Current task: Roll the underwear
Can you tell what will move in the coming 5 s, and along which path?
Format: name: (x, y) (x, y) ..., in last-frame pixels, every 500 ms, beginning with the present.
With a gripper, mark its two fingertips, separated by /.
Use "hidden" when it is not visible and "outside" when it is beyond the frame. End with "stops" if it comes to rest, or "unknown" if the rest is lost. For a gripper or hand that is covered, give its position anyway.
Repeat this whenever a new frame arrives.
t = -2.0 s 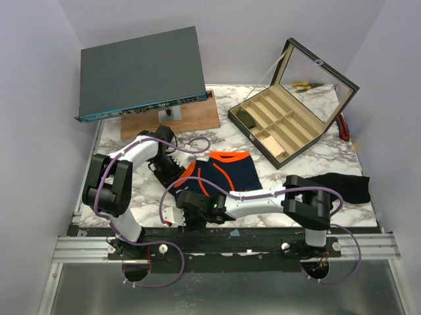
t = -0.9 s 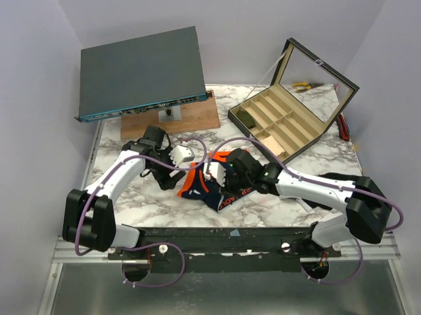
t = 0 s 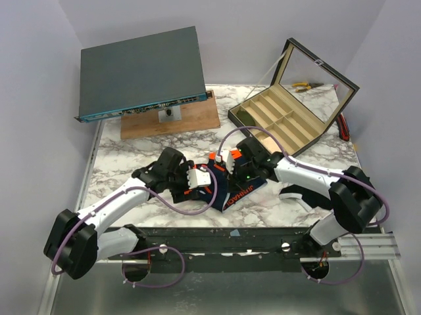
robot's left gripper: (187, 177)/(190, 196) (187, 177)/(190, 197) (189, 183)/(190, 202) (190, 182)/(191, 196) (189, 191)/(189, 192) (179, 201)/(179, 201) (189, 185)/(189, 186) (207, 150)/(207, 151) (209, 152)/(209, 152) (212, 147)/(211, 158) (198, 134)/(204, 156)
robot's right gripper: (227, 190)/(227, 190) (227, 189)/(227, 189) (228, 186)/(228, 186) (228, 186)/(228, 186) (229, 187)/(229, 187) (224, 194)/(224, 194) (241, 187)/(241, 187) (253, 175)/(253, 175) (254, 176)/(254, 176) (257, 176)/(258, 176) (253, 167)/(259, 162)

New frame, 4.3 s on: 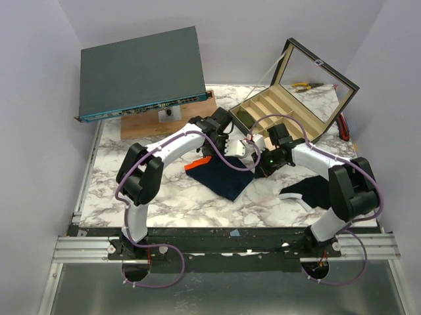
navy underwear with orange trim: (221, 175) (223, 175) (224, 175) (225, 175) (226, 176) (229, 177) stops
robot's left gripper: (211, 154)/(211, 154) (206, 139)/(208, 160) (204, 144)/(212, 166) (222, 167)/(229, 188) (229, 177)/(233, 199) (222, 167)/(228, 190) (200, 158)/(210, 180) (197, 159)/(208, 181) stops
robot's right gripper: (256, 176)/(256, 176) (256, 175)/(260, 171) (249, 169)/(255, 162) (248, 172)/(255, 165) (249, 172)/(258, 165) (244, 159)/(252, 151) (225, 159)/(230, 153) (222, 158)/(227, 153) (221, 156)/(225, 151) (222, 156)/(224, 154) (223, 155)/(224, 154)

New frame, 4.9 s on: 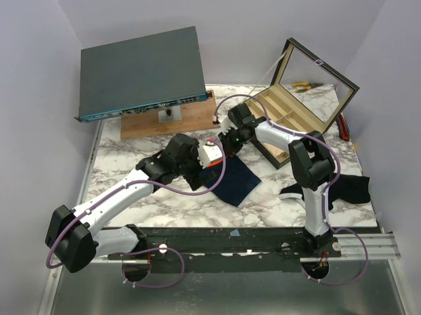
navy underwear with orange trim: (232, 179) (232, 178) (232, 178) (232, 178) (232, 178) (234, 177) (235, 175) (238, 174) (241, 173) (239, 174) (233, 177)
robot's left gripper: (195, 158)/(207, 180) (195, 158)/(207, 180) (195, 159)/(206, 180) (195, 159)/(206, 180) (195, 159)/(206, 180) (195, 159)/(206, 180) (195, 159)/(206, 180) (196, 159)/(207, 181) (210, 164)/(218, 185) (229, 184)/(233, 205) (220, 192)/(220, 213)
robot's right gripper: (223, 155)/(224, 154) (224, 151)/(225, 151) (225, 153)/(226, 152) (224, 152)/(225, 150) (224, 154)/(226, 152) (227, 154)/(227, 154) (233, 147)/(233, 147) (244, 146)/(244, 146) (250, 151)/(250, 151) (254, 157)/(256, 155) (255, 167)/(259, 162)

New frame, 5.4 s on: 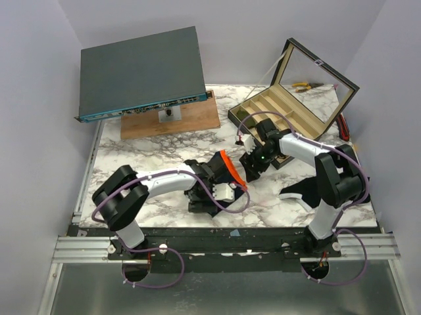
navy underwear with orange trim: (220, 183) (217, 184) (214, 184) (213, 184) (213, 184) (213, 183) (213, 183) (212, 182) (211, 182) (211, 182) (221, 185)
robot's left gripper: (196, 188)/(194, 210) (191, 176)/(194, 200) (175, 167)/(184, 191) (173, 167)/(183, 190) (173, 167)/(183, 191) (176, 171)/(186, 194) (201, 193)/(202, 218) (212, 199)/(211, 223) (209, 202)/(208, 221) (210, 208)/(209, 212) (209, 210)/(209, 211)
robot's right gripper: (247, 180)/(254, 172) (247, 185)/(250, 174) (236, 190)/(235, 176) (237, 194)/(234, 182) (236, 192)/(235, 187) (237, 191)/(237, 190) (237, 189)/(237, 188) (237, 188)/(237, 188) (237, 188)/(237, 188) (237, 188)/(237, 188) (244, 196)/(244, 195)

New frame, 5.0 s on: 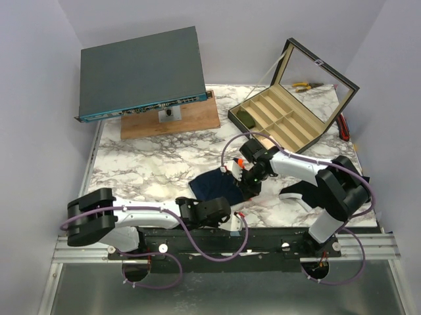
navy underwear with orange trim: (222, 186) (222, 183) (223, 180) (224, 178) (226, 174) (228, 171) (227, 169) stops
robot's left gripper: (209, 210)/(209, 211) (205, 206)/(205, 207) (204, 204)/(204, 205) (202, 195)/(203, 199) (199, 188)/(206, 204) (208, 185)/(212, 208) (217, 186)/(221, 210) (218, 182)/(222, 205) (222, 180)/(226, 202) (225, 179)/(229, 201) (229, 176)/(232, 196)
robot's right gripper: (246, 198)/(246, 197) (245, 195)/(245, 195) (245, 190)/(245, 190) (244, 181)/(244, 181) (245, 186)/(245, 185) (242, 170)/(242, 170) (240, 169)/(240, 169) (242, 166)/(242, 166) (242, 166)/(242, 166) (243, 162)/(243, 162) (243, 163)/(243, 163)

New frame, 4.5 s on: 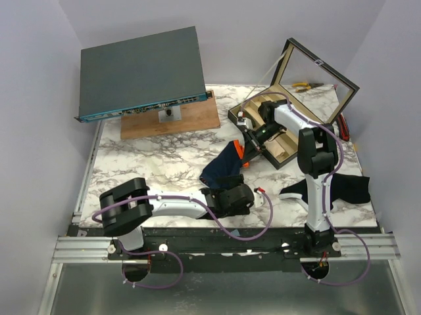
navy underwear with orange trim: (225, 166) (225, 166) (225, 167) (227, 169) (228, 171) (230, 172) (234, 165) (237, 159) stops
robot's left gripper: (225, 179)/(229, 201) (229, 176)/(232, 197) (223, 180)/(226, 193) (223, 188)/(224, 189) (216, 188)/(216, 189) (212, 187)/(212, 188) (211, 177)/(211, 178) (207, 175)/(211, 178) (205, 166)/(215, 180) (215, 164)/(222, 186) (215, 160)/(221, 180)
robot's right gripper: (243, 162)/(243, 162) (243, 163)/(243, 163) (244, 163)/(244, 163) (245, 163)/(245, 163) (252, 170)/(252, 170) (251, 169)/(251, 169) (248, 158)/(249, 158) (249, 152)/(249, 152) (248, 154)/(248, 154) stops

